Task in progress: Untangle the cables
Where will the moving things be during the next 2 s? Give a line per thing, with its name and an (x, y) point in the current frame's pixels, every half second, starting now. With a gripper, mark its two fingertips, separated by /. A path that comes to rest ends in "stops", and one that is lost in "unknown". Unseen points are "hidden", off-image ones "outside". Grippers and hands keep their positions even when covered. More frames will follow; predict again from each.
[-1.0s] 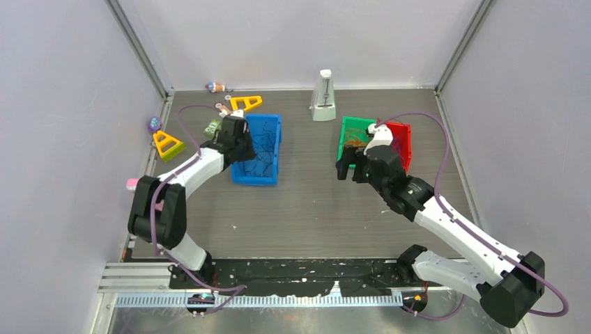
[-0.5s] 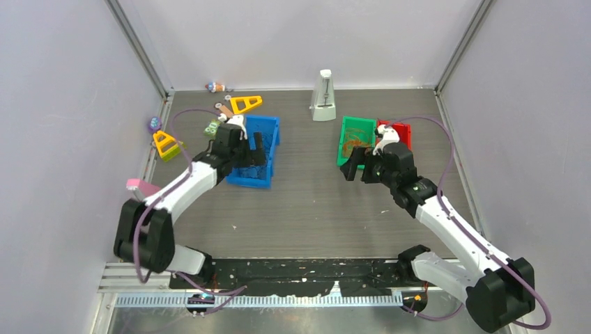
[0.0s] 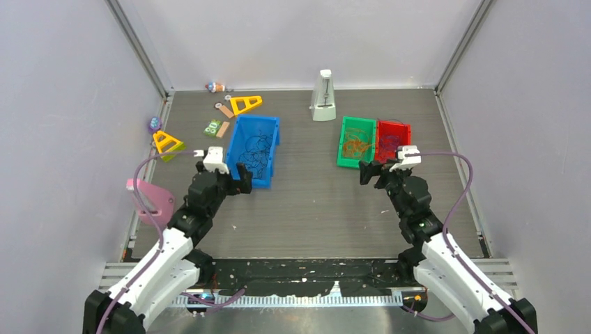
robot's left gripper: (224, 171)/(251, 172) (202, 162)/(229, 160) (196, 154)/(224, 153) (192, 165)/(219, 162) (197, 166)/(224, 166)
robot's right gripper: (360, 162)/(386, 159) (384, 151)/(412, 155) (386, 147)/(412, 149) (384, 156)/(409, 158) (384, 154)/(410, 156)

